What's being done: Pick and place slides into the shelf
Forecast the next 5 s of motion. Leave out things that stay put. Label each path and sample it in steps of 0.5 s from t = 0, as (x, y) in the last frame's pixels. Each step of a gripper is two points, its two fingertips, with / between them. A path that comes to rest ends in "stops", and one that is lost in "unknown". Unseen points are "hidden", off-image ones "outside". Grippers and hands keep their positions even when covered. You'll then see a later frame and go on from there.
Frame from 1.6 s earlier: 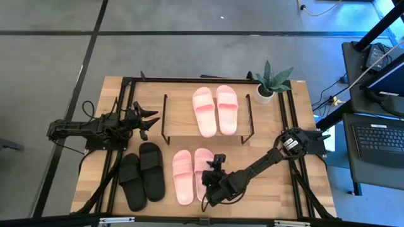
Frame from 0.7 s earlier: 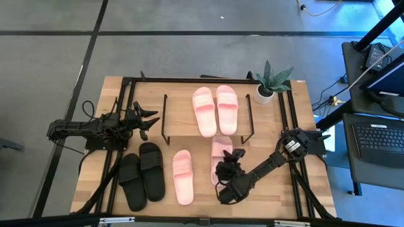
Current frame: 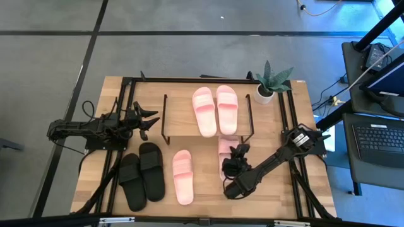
pink slide sandal: (229, 158) (229, 157) (229, 156) (229, 156) (229, 156) (229, 156) (229, 156) (229, 156) (229, 156) (229, 153) (229, 149)
robot's right gripper: (231, 147)/(231, 147) (230, 145)/(230, 145) (232, 146)/(232, 143) (229, 150)/(230, 144) (230, 152)/(231, 147) (226, 157)/(227, 151) (222, 190)/(223, 182) (225, 196)/(226, 188) (226, 192)/(227, 184) (227, 187)/(227, 179) (228, 178)/(229, 171)

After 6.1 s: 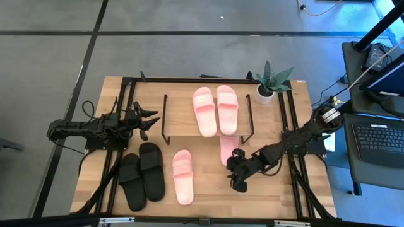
pink slide sandal: (229, 143) (229, 143) (229, 143) (229, 142) (229, 136) (229, 133) (229, 130) stops
robot's right gripper: (227, 177)/(227, 170) (231, 179)/(230, 172) (229, 176)/(229, 169) (229, 176)/(229, 169) (227, 167)/(228, 160) (227, 159)/(229, 153) (225, 168)/(226, 161) (208, 176)/(208, 167) (193, 174)/(192, 168) (184, 178)/(183, 172) (185, 173)/(184, 167)

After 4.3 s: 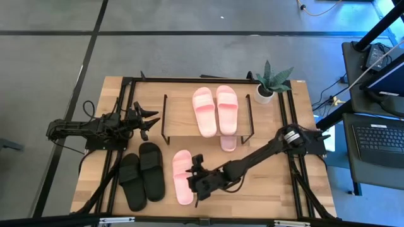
pink slide sandal: (183, 177) (183, 176) (184, 175) (186, 175) (198, 171) (211, 166) (211, 165) stops
robot's right gripper: (187, 177)/(186, 171) (184, 174)/(183, 168) (186, 168)/(186, 163) (186, 165)/(186, 165) (199, 161)/(199, 161) (213, 157)/(213, 157) (214, 155)/(214, 155) (213, 155)/(214, 151) (213, 157)/(214, 150) (210, 166)/(211, 159) (210, 197)/(209, 188)

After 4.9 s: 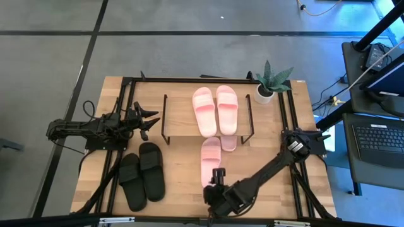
pink slide sandal: (210, 163) (211, 162) (210, 156) (210, 144) (210, 134) (210, 132) stops
robot's left gripper: (159, 113)/(160, 118) (159, 113)/(160, 118) (159, 113)/(160, 118) (159, 113)/(160, 118) (159, 113)/(160, 118) (159, 113)/(160, 118) (159, 113)/(160, 118) (159, 113)/(160, 118) (159, 113)/(160, 118) (152, 113)/(152, 120) (150, 118)/(149, 125)
robot's right gripper: (209, 192)/(209, 182) (208, 204)/(207, 195) (211, 192)/(210, 184) (211, 175)/(211, 167) (213, 165)/(214, 157) (212, 162)/(212, 154) (212, 158)/(212, 150) (214, 166)/(215, 158) (231, 162)/(233, 152) (250, 142)/(255, 133) (263, 126)/(269, 118)

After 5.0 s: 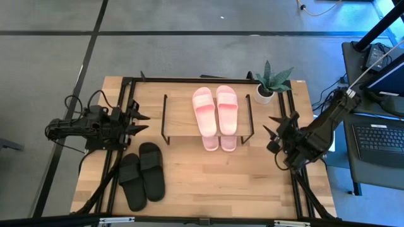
wooden shelf with black frame: (208, 117) (208, 117) (208, 117) (205, 117) (205, 117) (205, 117) (205, 117) (201, 117) stops
pink slide sandal: (205, 112) (205, 112) (205, 112) (203, 112) (203, 112) (203, 112) (202, 112) (199, 112) stops
pink slide sandal: (227, 110) (227, 110) (227, 110) (225, 110) (225, 110) (225, 110) (225, 110) (222, 110) stops
robot's right gripper: (263, 126)/(269, 118) (258, 126)/(263, 119) (255, 124)/(261, 117) (250, 125)/(256, 118) (248, 122)/(253, 115) (251, 119)/(257, 112) (249, 120)/(255, 114) (245, 121)/(251, 115) (244, 120)/(249, 113) (247, 120)/(252, 113) (252, 130)/(257, 123)

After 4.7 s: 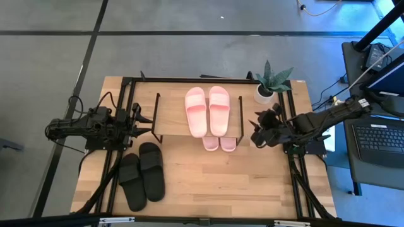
robot's left gripper: (154, 122)/(152, 128) (150, 125)/(148, 132) (163, 139)/(161, 146) (163, 153)/(162, 160) (166, 160)/(167, 167) (166, 167)/(166, 174) (167, 166)/(165, 177) (154, 163)/(155, 173) (150, 161)/(153, 170) (150, 158)/(152, 167) (152, 157)/(153, 165)
robot's right gripper: (249, 121)/(254, 113) (254, 130)/(258, 123) (254, 130)/(259, 123) (255, 130)/(260, 123) (253, 133)/(258, 126) stops

